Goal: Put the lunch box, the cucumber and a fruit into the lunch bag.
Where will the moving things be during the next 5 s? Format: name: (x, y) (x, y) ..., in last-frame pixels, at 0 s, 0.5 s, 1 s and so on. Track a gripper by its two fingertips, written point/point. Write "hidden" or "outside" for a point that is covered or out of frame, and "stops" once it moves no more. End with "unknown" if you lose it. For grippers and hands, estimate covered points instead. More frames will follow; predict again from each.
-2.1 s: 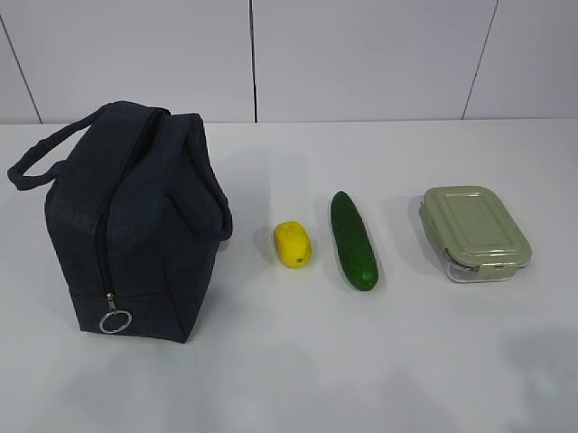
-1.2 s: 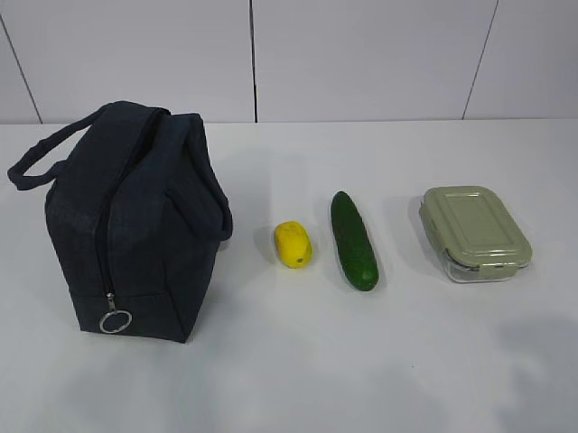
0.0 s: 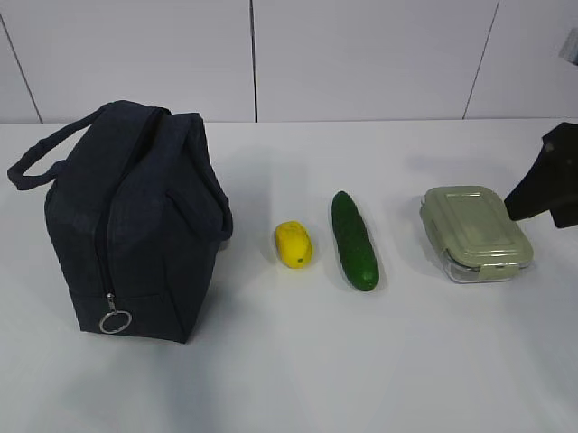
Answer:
robot's right gripper: (513, 210)/(551, 217) (540, 178)/(565, 195) (538, 183)/(563, 196) (535, 179)/(566, 195) (507, 197)/(535, 213) (494, 213)/(518, 228) (489, 211)/(511, 225) (485, 213)/(505, 228) (481, 218)/(501, 233) (482, 219)/(503, 234) (483, 218)/(507, 233)

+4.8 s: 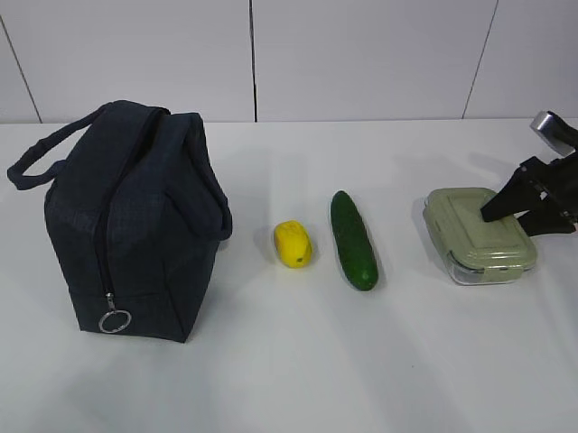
glass lunch box with green lid: (480, 235) (473, 237) (470, 237) (469, 237) (469, 237) (468, 237) (462, 238) stops
robot's right gripper: (488, 218)/(509, 232) (470, 223)/(495, 237) (476, 230)/(501, 242) (479, 230)/(503, 241) (485, 226)/(507, 237) (486, 229)/(506, 240) (480, 230)/(499, 242) (479, 229)/(497, 241) (476, 227)/(494, 240) stops

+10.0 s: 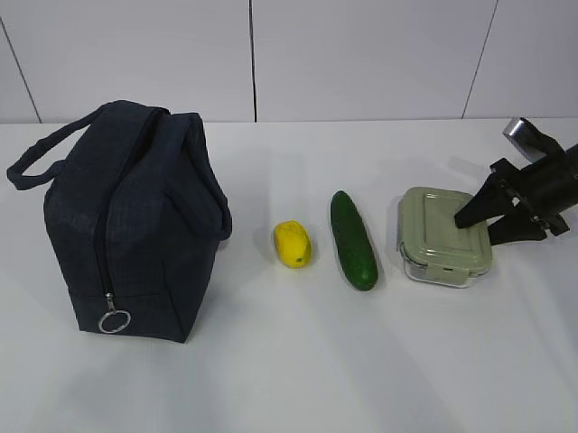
glass lunch box with green lid: (444, 236) (438, 238) (437, 239) (436, 239) (436, 239) (436, 239) (435, 238) (431, 233) (427, 230) (422, 231) (413, 234)
robot's right gripper: (461, 224)/(481, 240) (457, 229)/(475, 244) (458, 230)/(474, 243) (458, 230)/(473, 243) (458, 230)/(473, 243) (458, 230)/(473, 243) (458, 229)/(472, 242) (457, 228)/(470, 240) (455, 225)/(467, 236) (452, 221)/(464, 233) (450, 218)/(465, 234)

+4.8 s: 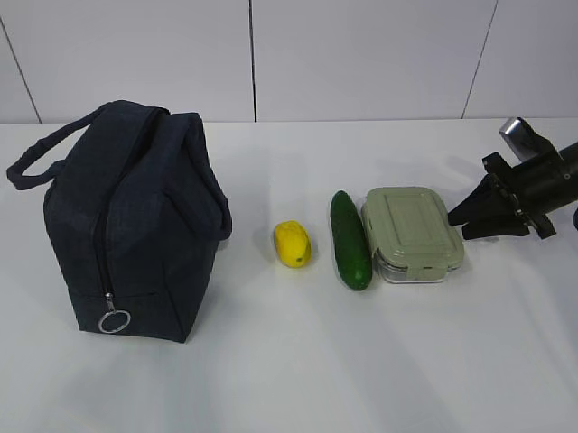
robot's right gripper: (452, 220)/(463, 232) (454, 194)/(474, 214) (467, 157)/(480, 170) (480, 158)/(492, 170) (465, 135)/(474, 145) (479, 222)/(488, 232) (466, 250)/(473, 260) (463, 231)/(471, 242) (462, 228)/(472, 245) (459, 207)/(474, 231) (446, 204)/(460, 223)

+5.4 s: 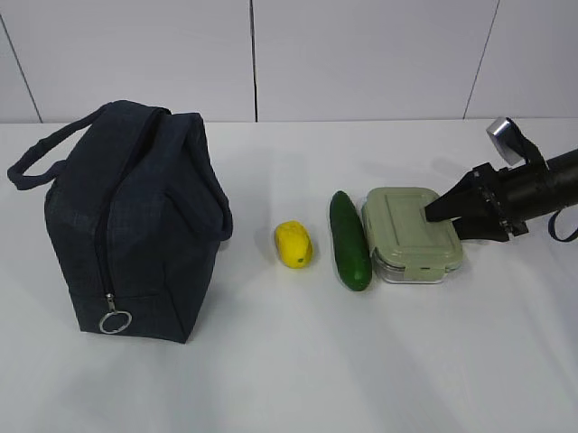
glass lunch box with green lid: (412, 235) (407, 235) (402, 235) stops
green cucumber: (349, 241) (344, 240) (340, 239) stops
robot's right gripper: (429, 216)/(445, 232) (427, 225)/(443, 241) (418, 230)/(435, 246) (417, 226)/(434, 244) (417, 224)/(433, 244) stops

